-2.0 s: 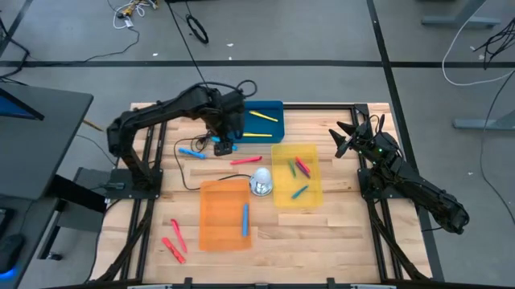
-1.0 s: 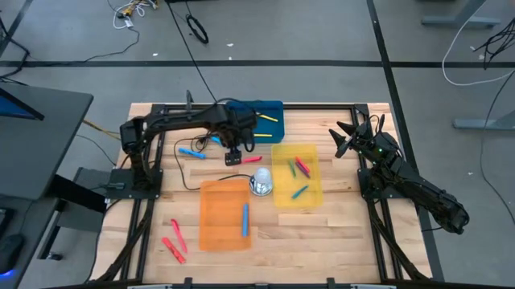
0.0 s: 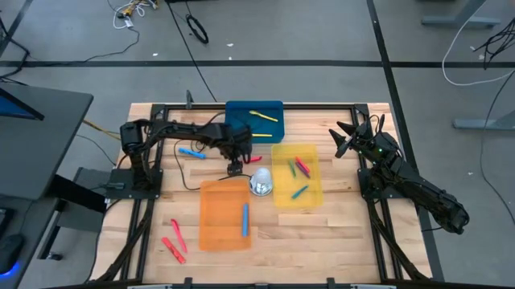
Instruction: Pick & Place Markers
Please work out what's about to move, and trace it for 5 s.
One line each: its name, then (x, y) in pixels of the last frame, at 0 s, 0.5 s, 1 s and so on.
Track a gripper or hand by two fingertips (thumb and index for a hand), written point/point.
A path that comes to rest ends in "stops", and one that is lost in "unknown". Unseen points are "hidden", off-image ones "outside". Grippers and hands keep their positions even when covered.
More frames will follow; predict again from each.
pink marker: (246, 161) (246, 161) (247, 161) (247, 162) (238, 155) (232, 151) (231, 152) (230, 152) (242, 133) (254, 118) (256, 121)
robot's left gripper: (239, 154)/(240, 167) (240, 155)/(241, 167) (241, 160)/(241, 164) (240, 161)/(240, 162) (235, 156)/(235, 157) (228, 152)/(228, 153) (222, 153)/(222, 155) (224, 154)/(224, 155) (236, 133)/(236, 134) (250, 117)/(250, 118) (250, 122)/(250, 123)

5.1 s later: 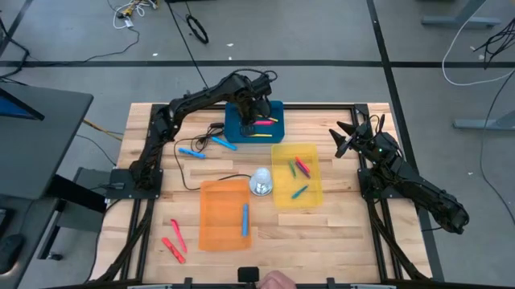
pink marker: (256, 123) (256, 127) (256, 131) (256, 135) stops
hand on the right: (266, 285)/(258, 283) (267, 279)/(260, 278) (269, 273)/(262, 273) (269, 271)/(262, 272) (268, 272)/(261, 273) outside outside outside outside outside outside
robot's left gripper: (250, 123)/(250, 124) (253, 129)/(253, 130) (251, 133)/(251, 134) (249, 132)/(249, 136) (248, 121)/(250, 132) (246, 115)/(251, 126) (225, 111)/(238, 119) (196, 123)/(212, 129) (180, 152)/(197, 154) (176, 173)/(194, 173) (173, 191)/(191, 186)

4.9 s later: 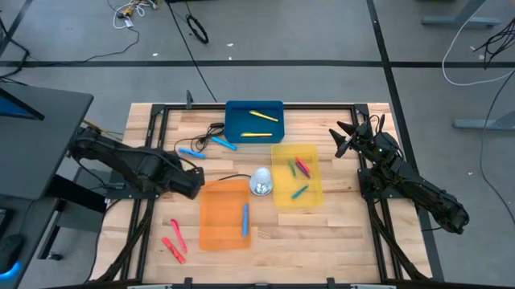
pink marker: (179, 235) (179, 235) (179, 235) (179, 235) (179, 235) (179, 235) (179, 235) hidden hidden (184, 219) (193, 201)
thick red-pink marker: (173, 250) (173, 250) (173, 250) (173, 250) (173, 250) (173, 250) (173, 250) (168, 253) (159, 258) (154, 262) (154, 261)
robot's left gripper: (173, 187)/(191, 183) (177, 203)/(195, 198) (164, 215)/(183, 210) (175, 225)/(192, 222) (169, 228)/(186, 226) (166, 226)/(182, 225) (169, 228)/(184, 228) (175, 229)/(183, 229) (182, 226)/(184, 226) (180, 209)/(182, 209) (195, 194)/(197, 194)

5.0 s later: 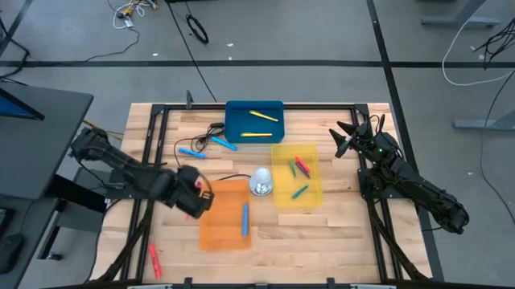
pink marker: (193, 201) (194, 200) (195, 200) (199, 195) (213, 171) (228, 148) (235, 140) (242, 133) (249, 126) (248, 130) (247, 135)
robot's left gripper: (195, 194)/(197, 194) (206, 186)/(207, 188) (204, 195)/(205, 197) (204, 195)/(204, 197) (219, 173)/(219, 175) (234, 148)/(234, 150) (243, 127)/(243, 129) (252, 123)/(252, 125) (255, 126)/(255, 127) (253, 131)/(254, 132) (252, 132)/(252, 135)

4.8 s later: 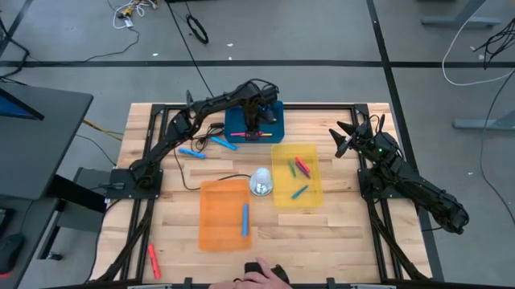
hand on the left: (239, 287)/(237, 281) (240, 287)/(237, 283) (240, 286)/(237, 274) outside outside outside outside outside outside outside (195, 275)/(161, 281)
robot's left gripper: (252, 134)/(252, 135) (252, 132)/(252, 137) (252, 128)/(254, 138) (251, 123)/(252, 135) (254, 128)/(254, 141) (253, 154)/(249, 168) (239, 159)/(231, 172) (229, 159)/(221, 172) (224, 142)/(216, 154) (222, 122)/(215, 135) (220, 120)/(214, 132)

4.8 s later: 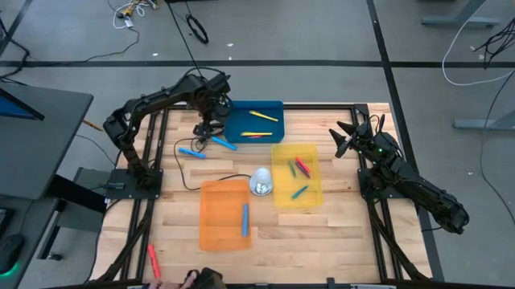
blue marker: (224, 143) (224, 143) (224, 143) (224, 144) (223, 144) (222, 146) (218, 148) (211, 148) (206, 154) (206, 160) (206, 171)
hand on the left: (194, 274)/(159, 280) (196, 277)/(165, 283) (198, 280)/(172, 286) (198, 282)/(175, 287) outside outside outside outside outside outside outside
robot's left gripper: (219, 119)/(213, 132) (222, 123)/(217, 134) (221, 132)/(216, 144) (223, 139)/(218, 150) (219, 143)/(215, 153) (217, 146)/(216, 150) (215, 146)/(214, 149) (207, 147)/(206, 150) (201, 152)/(200, 155) (200, 158)/(200, 161) (200, 174)/(202, 176)

